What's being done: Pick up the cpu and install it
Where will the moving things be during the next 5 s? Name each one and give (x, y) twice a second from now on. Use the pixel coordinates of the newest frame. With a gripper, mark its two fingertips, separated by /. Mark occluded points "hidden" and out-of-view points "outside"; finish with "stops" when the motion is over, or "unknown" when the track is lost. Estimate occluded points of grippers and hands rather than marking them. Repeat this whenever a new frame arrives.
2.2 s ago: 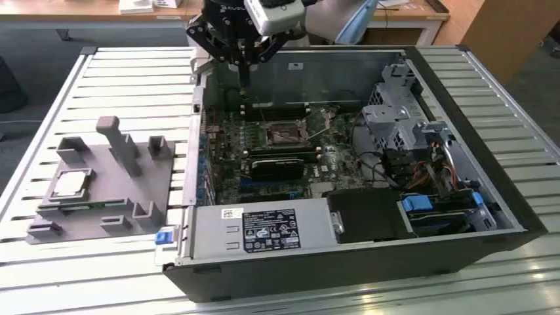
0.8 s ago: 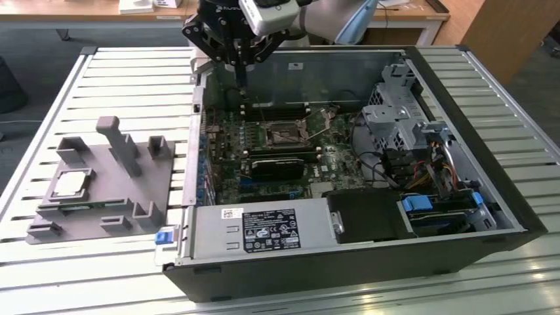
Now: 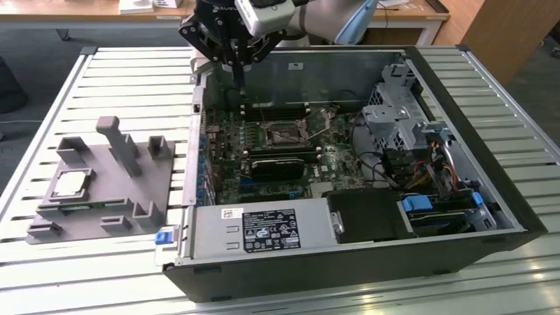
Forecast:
gripper: (241, 92)/(240, 92) (239, 92)/(238, 92) (237, 92)/(237, 92) (235, 92)/(235, 92) (234, 92)/(233, 92) (232, 92)/(231, 92) (230, 93)/(229, 93) (228, 93)/(228, 93) (227, 93)/(226, 93) stops

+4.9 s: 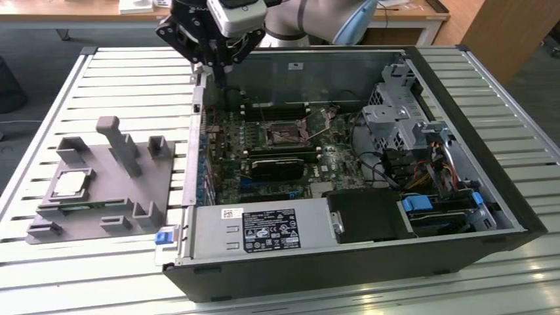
gripper: (223, 93)/(223, 93) (221, 93)/(221, 93) (219, 93)/(218, 93) (216, 93)/(216, 93) (213, 93)/(213, 94) (210, 94)/(210, 94) (207, 94)/(207, 94) (205, 94)/(204, 94) (202, 94)/(201, 94) (198, 94)/(198, 94) (195, 94)/(195, 94)

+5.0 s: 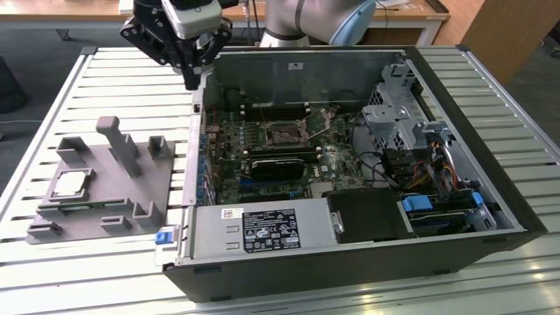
gripper: (195, 94)/(195, 94) (192, 95)/(191, 95) (189, 95)/(188, 95) (186, 95)/(186, 95) (183, 95)/(183, 95) (181, 95)/(180, 95) (178, 95)/(177, 95) (175, 96)/(175, 96) (173, 96)/(172, 96) (170, 96)/(170, 96) (168, 96)/(168, 96)

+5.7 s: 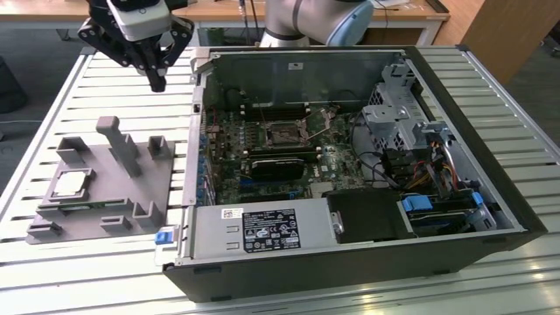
gripper: (162, 96)/(162, 96) (155, 97)/(155, 97) (149, 97)/(148, 97) (143, 98)/(142, 98) (139, 98)/(138, 98) (133, 98)/(133, 98) (127, 99)/(127, 99) (121, 99)/(121, 99) (115, 100)/(115, 100) (108, 100)/(108, 100) (99, 101)/(99, 101)

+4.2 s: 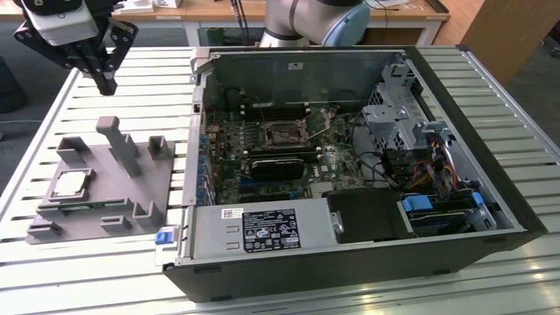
gripper: (113, 100)/(112, 100) (105, 100)/(104, 100) (95, 101)/(95, 101) (86, 101)/(86, 101) (77, 102)/(77, 102) (69, 102)/(68, 102) (59, 103)/(58, 103) (46, 104)/(45, 104) (33, 104)/(32, 104) (21, 104)/(21, 104) (13, 104)/(13, 104)

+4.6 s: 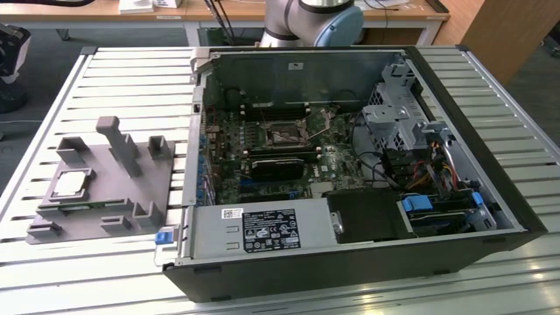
gripper: (19, 104)/(19, 104) (12, 104)/(12, 104) (9, 104)/(9, 104) (8, 104)/(7, 104) (8, 105)/(7, 105) (9, 106)/(9, 106) (10, 108)/(9, 108) (16, 110)/(8, 110) (24, 112)/(2, 112) (31, 113)/outside (39, 116)/outside

